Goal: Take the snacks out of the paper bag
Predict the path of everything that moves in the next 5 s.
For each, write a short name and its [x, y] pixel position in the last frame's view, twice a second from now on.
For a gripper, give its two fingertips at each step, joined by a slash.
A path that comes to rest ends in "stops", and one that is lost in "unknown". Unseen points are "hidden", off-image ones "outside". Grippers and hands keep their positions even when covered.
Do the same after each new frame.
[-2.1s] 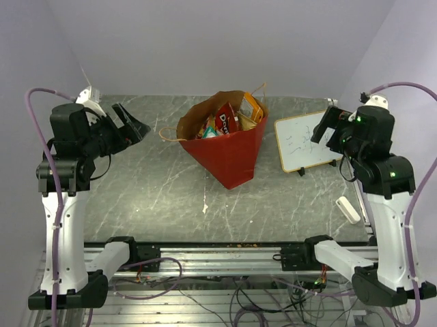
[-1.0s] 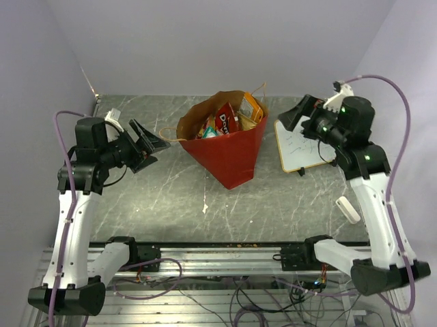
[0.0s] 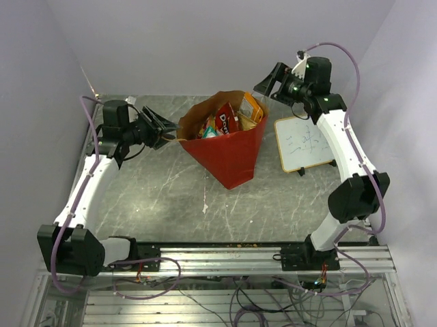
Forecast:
red paper bag: [225, 135] [225, 135] [188, 138] [142, 141] [137, 158] [144, 166] stops
orange chip bag: [247, 121] [247, 121] [211, 132] [165, 147] [161, 174] [167, 186] [171, 189] [171, 190] [170, 190] stops
tan and teal chip bag: [242, 127] [242, 127] [205, 138] [158, 152] [153, 174] [157, 184] [159, 187] stops
red Doritos bag: [227, 123] [227, 123] [194, 132] [151, 143] [150, 158] [158, 167] stops
teal snack pouch: [210, 135] [210, 135] [174, 139] [129, 145] [130, 155] [137, 162] stops
yellow candy packet: [204, 127] [204, 127] [179, 127] [146, 127] [147, 139] [159, 146] stops
robot's left gripper: [175, 137]/[180, 127] [178, 129]/[181, 125] [176, 123]/[176, 123] [120, 99]/[120, 99] [134, 102]/[134, 102] [147, 122]/[147, 122] [142, 121]/[142, 121] [136, 121]/[136, 121] stops
robot's right gripper: [255, 88]/[270, 96] [248, 84]/[259, 89] [235, 87]/[236, 87] [182, 113]/[183, 113] [178, 163]/[179, 163] [189, 185]/[191, 184] [208, 176]/[218, 166] [189, 200]/[186, 186] [181, 197]/[177, 188] [178, 197]/[174, 189] [172, 190]/[171, 189]

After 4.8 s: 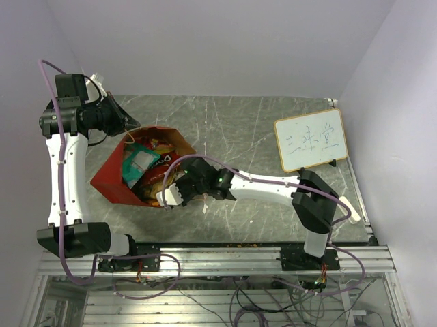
red paper bag: [145, 168] [145, 166] [144, 168] [154, 174] [157, 174] [162, 177] [166, 180] [167, 183] [168, 185] [167, 183] [166, 181]
orange chip bag: [167, 190] [164, 187] [157, 177] [169, 153] [204, 112] [220, 113] [227, 129] [234, 154] [243, 173] [247, 181] [247, 181]
tan and teal chip bag: [162, 186] [160, 184] [159, 182] [165, 188] [174, 185] [175, 191] [179, 198] [182, 201] [183, 202] [181, 200] [180, 199]
red Doritos bag: [158, 169] [155, 169] [150, 176] [158, 183] [168, 178] [173, 181] [178, 184] stops
teal snack pouch: [139, 163] [135, 164] [130, 173] [141, 176] [145, 176] [149, 178] [155, 181] stops
yellow candy packet: [163, 148] [160, 146] hidden hidden [167, 160] [171, 162] [175, 165] stops
robot's left gripper: [139, 124]/[139, 124] [139, 126]/[139, 126] [138, 129]/[138, 129] [136, 126]/[136, 126] [135, 123]/[135, 123] [143, 123]/[143, 123] [164, 143]/[164, 143] [161, 156]/[161, 156] [155, 145]/[155, 145] stops
robot's right gripper: [173, 191]/[171, 187] [169, 183]/[169, 183] [156, 163]/[156, 162] [162, 116]/[163, 115] [228, 81]/[228, 81] [248, 97]/[249, 96] [240, 125]/[241, 125] [244, 177]/[244, 177] [258, 192]/[258, 190] [238, 197]/[241, 178] [210, 203]/[206, 189]

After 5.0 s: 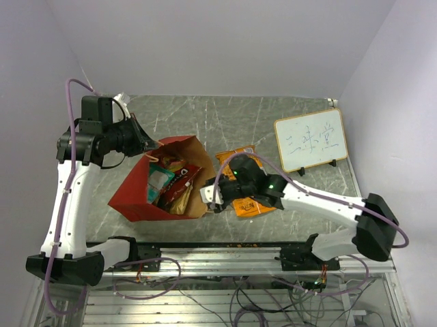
tan and teal chip bag: [180, 199] [181, 200] [182, 201] [182, 202] [182, 187] [179, 171] [175, 145] [180, 121] [269, 121] [265, 157] [272, 182]
red Doritos bag: [179, 185] [178, 185] [178, 186] [178, 186] [175, 180] [170, 177] [176, 180] [181, 172] stops
yellow candy packet: [175, 165] [175, 165] [175, 166] [175, 167] [172, 162] [164, 170] hidden [168, 168] stops
small red snack packet: hidden hidden hidden hidden hidden [168, 192] [172, 192] [174, 183] stops
robot's left gripper: [158, 146]/[158, 146] [158, 147]/[158, 147] [158, 147]/[158, 147] [158, 149]/[158, 149] [152, 147]/[152, 147] [138, 140]/[138, 140] [139, 136]/[139, 136] [139, 131]/[139, 131] stops
robot's right gripper: [206, 201]/[202, 188] [195, 203]/[190, 191] [192, 204]/[187, 196] [188, 205]/[186, 202] [186, 191]/[186, 190] [175, 161]/[175, 161] [165, 119]/[165, 118] [199, 75]/[199, 74] [294, 79]/[295, 78] [299, 144]/[300, 143] [311, 164]/[311, 163]

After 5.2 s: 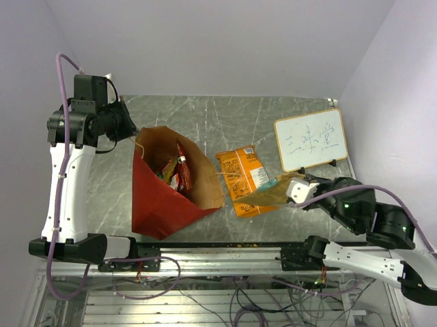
red paper bag: [172, 184] [173, 184] [173, 183] [172, 181] [171, 182] [171, 182] [165, 175] [153, 159] [162, 165] stops
tan and teal chip bag: [274, 191] [262, 203] [258, 199] [250, 191] [248, 187] stops
red Doritos bag: [182, 170] [183, 169] [183, 169] [181, 171] [182, 171] [185, 170] [184, 164] [172, 146] [177, 158] stops
teal snack pouch: [158, 180] [159, 180] [158, 182] [157, 187] [158, 185] [160, 182] hidden hidden [150, 163] [150, 164] [148, 166]
yellow candy packet: [169, 170] [169, 170] [169, 169] [168, 169] [169, 168] [171, 167] [170, 159] [160, 140] [162, 151] [163, 153] [164, 155]
small red snack packet: [174, 183] [175, 183] [174, 184] [171, 189] [173, 186] [177, 181] [179, 179] hidden [163, 168] [162, 170] [160, 174]
robot's left gripper: [140, 131]/[140, 131] [141, 132]/[141, 132] [140, 133]/[140, 133] [143, 141]/[143, 141] [143, 136]/[143, 136] [146, 126]/[146, 126] [139, 112]/[139, 112] [148, 117]/[148, 117] [147, 123]/[147, 123] [141, 125]/[141, 125] [111, 131]/[128, 125]
robot's right gripper: [305, 174]/[305, 174] [269, 178]/[269, 177] [250, 165]/[250, 164] [236, 151]/[236, 149] [246, 138]/[257, 121] [233, 139]/[248, 131] [204, 173]/[214, 168] [189, 188]/[200, 181] [213, 152]/[229, 152] [212, 180]/[212, 180] [203, 183]/[203, 184]

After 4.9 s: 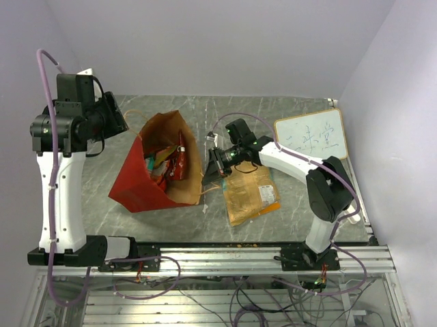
red paper bag: [160, 165] [158, 164] [157, 164] [152, 160] [157, 164] [158, 166] [158, 166] [157, 166] [158, 168] [160, 171] [160, 171]
red Doritos bag: [178, 159] [177, 159] [177, 160] [174, 162] [176, 169] [177, 172] [176, 172] [175, 173] [175, 171] [176, 169] [207, 159]
yellow candy packet: [164, 155] [163, 155] [164, 155] [164, 155] [169, 158] [171, 158] [170, 159] [169, 159] [169, 160] [169, 161] [173, 162]
small red snack packet: [160, 174] [158, 174] [159, 174] [158, 171] [153, 178] stops
robot's left gripper: [111, 131]/[127, 125] [136, 138]/[152, 129] [140, 125]/[149, 120] [136, 100]/[136, 100] [148, 120]/[148, 120] [149, 122]/[149, 122] [151, 123]/[151, 123] [150, 120]/[150, 120] [151, 123]/[151, 123] [151, 125]/[151, 125] [148, 126]/[148, 126]
robot's right gripper: [202, 183]/[203, 184] [198, 183]/[198, 183] [197, 184]/[197, 184] [189, 188]/[189, 188] [191, 190]/[192, 190] [202, 173]/[211, 153] [183, 179]/[175, 156] [185, 174]/[176, 158] [179, 174]/[177, 172] [171, 154]/[170, 153] [206, 139]/[207, 138]

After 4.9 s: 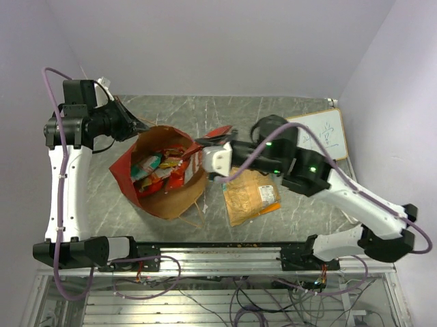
red Doritos bag: [198, 156] [252, 176] [254, 201] [253, 196] [249, 189] [248, 185] stops
robot's left gripper: [148, 127]/[148, 127] [146, 126]/[146, 126] [145, 125]/[145, 125] [147, 129]/[147, 129] [149, 133]/[149, 133] [149, 134]/[149, 134] [151, 133]/[151, 133] [151, 138]/[151, 138] [150, 138]/[150, 138] [151, 139]/[151, 139] [150, 142]/[150, 142]
robot's right gripper: [194, 142]/[194, 141] [252, 153]/[253, 152] [256, 188]/[256, 187] [243, 171]/[243, 171] [233, 170]/[232, 161] [231, 159]/[243, 135] [223, 136]/[242, 120] [181, 167]/[196, 146] [170, 196]/[170, 167] [178, 181]/[176, 164] [183, 174]/[180, 158]

